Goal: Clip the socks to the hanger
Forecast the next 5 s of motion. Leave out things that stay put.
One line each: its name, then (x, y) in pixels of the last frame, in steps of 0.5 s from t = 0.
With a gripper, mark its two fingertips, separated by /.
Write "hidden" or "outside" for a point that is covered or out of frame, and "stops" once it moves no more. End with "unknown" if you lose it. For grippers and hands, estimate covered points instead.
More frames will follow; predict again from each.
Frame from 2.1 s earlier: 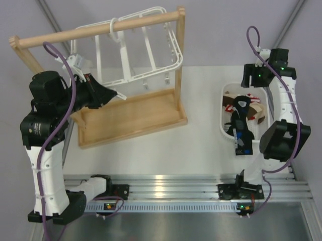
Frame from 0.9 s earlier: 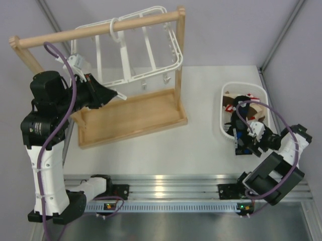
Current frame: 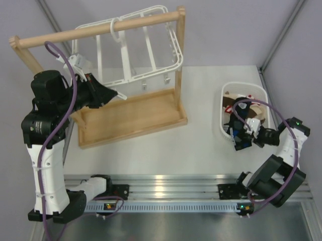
black sock with blue patches: (240, 123) (232, 114) (230, 117) (231, 122) (231, 121) (230, 120) (228, 117) (227, 116) (226, 114) (227, 106) (226, 96)
robot's right gripper: (244, 137)/(244, 136) (228, 113)/(228, 112) (218, 119)/(221, 107) (231, 117)/(230, 104) (240, 144)/(240, 130) (232, 142)/(232, 130) (227, 138)/(227, 123) (220, 136)/(218, 126) (217, 129)/(216, 127) (219, 113)/(219, 112) (228, 78)/(228, 77)

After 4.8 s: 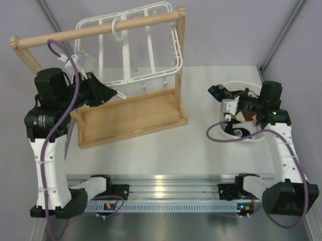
black sock with blue patches: (227, 99) (225, 93) (202, 108) (168, 129) (162, 122) (159, 119) (159, 110) (152, 119) (148, 121) (149, 122) (148, 116)
robot's left gripper: (114, 92)/(116, 92) (115, 92)/(116, 92) (115, 92)/(117, 92) (116, 92)/(118, 92) (117, 92)/(118, 92) (119, 93)/(120, 92) (120, 93)/(122, 93) (123, 94)/(124, 93) stops
robot's right gripper: (224, 93)/(224, 92) (228, 72)/(228, 72) (199, 89)/(199, 88) (162, 110)/(162, 109) (157, 107)/(157, 107) (155, 120)/(155, 120) (156, 113)/(156, 113) (154, 114)/(154, 114) (148, 118)/(149, 118) (148, 115)/(149, 115) (148, 112)/(149, 112)

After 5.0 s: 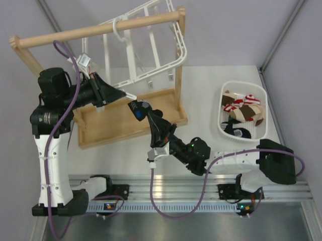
black sock with blue patches: (148, 116) (152, 123) (151, 116) (152, 120) (152, 115) (152, 115) (153, 115) (153, 115) (154, 115) (156, 109) (155, 109)
robot's right gripper: (148, 112)/(149, 112) (153, 110)/(154, 110) (153, 111)/(153, 111) (155, 109)/(155, 109) (154, 109)/(155, 109) (154, 109)/(155, 108) (156, 106)/(156, 106) (155, 107)/(155, 106) (156, 105)/(156, 105) (158, 99)/(158, 99) (157, 98)/(158, 97)

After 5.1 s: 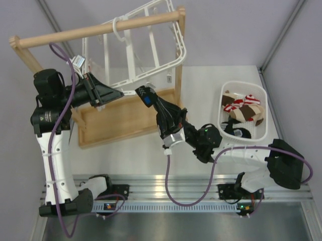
black sock with blue patches: (155, 109) (156, 110) (157, 111) (156, 114) (155, 114) (152, 111) (152, 109) (148, 113) (140, 119) (130, 119) (137, 116)
robot's left gripper: (122, 94)/(123, 94) (123, 94)/(123, 94) (122, 94)/(123, 94) (123, 94)/(123, 94) (123, 95)/(123, 94) (123, 95)/(123, 94) (123, 96)/(124, 94) (122, 99)/(125, 96) (121, 104)/(125, 103) (119, 101)/(124, 101) (117, 96)/(122, 96)
robot's right gripper: (157, 98)/(157, 98) (158, 98)/(158, 97) (159, 102)/(159, 102) (157, 102)/(158, 102) (155, 102)/(156, 101) (152, 100)/(153, 100) (151, 97)/(151, 96) (149, 98)/(150, 98) (145, 113)/(153, 104) (164, 110)/(180, 90) (189, 62)/(201, 56)

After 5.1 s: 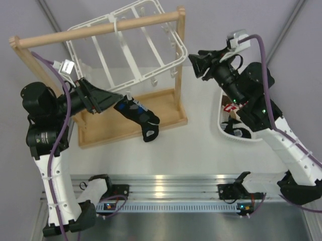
black sock with blue patches: (139, 115) (137, 116) (140, 116) (133, 117) (128, 118) stops
black sock with blue patches: (235, 129) (235, 129) (235, 129) (235, 129) (235, 129) (235, 129) (236, 127) (240, 120) (242, 116) (242, 113) (243, 112)
brown, beige and red striped socks: (244, 107) (244, 107) (244, 107) (244, 107) (243, 107) (242, 107) (241, 108) (241, 112) (240, 114) stops
robot's left gripper: (116, 95)/(122, 95) (115, 93)/(121, 94) (114, 91)/(121, 93) (113, 89)/(121, 92) (113, 88)/(120, 92) (111, 86)/(119, 92) (110, 85)/(119, 90) stops
robot's right gripper: (190, 54)/(199, 51) (176, 56)/(180, 56) (177, 63)/(178, 63) (192, 67)/(201, 63) (236, 121)/(243, 117) (233, 131)/(238, 130) (227, 127)/(232, 126) (237, 107)/(238, 107) (243, 110)/(243, 110) (256, 79)/(257, 79) (245, 121)/(246, 120)

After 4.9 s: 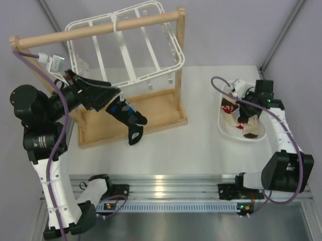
black sock with blue patches: (242, 111) (244, 115) (246, 118) (247, 118) (247, 118) (244, 121) (242, 124) (239, 127) (238, 128) (237, 127) (236, 126)
robot's right gripper: (246, 107)/(247, 107) (252, 107)/(259, 102) (250, 107)/(257, 107) (252, 106)/(259, 107) (252, 105)/(253, 106) (252, 90)/(252, 90) (235, 116)/(235, 116) (232, 123)/(232, 122) (222, 131)/(225, 124) (218, 134)/(220, 127) (211, 99)/(217, 89)

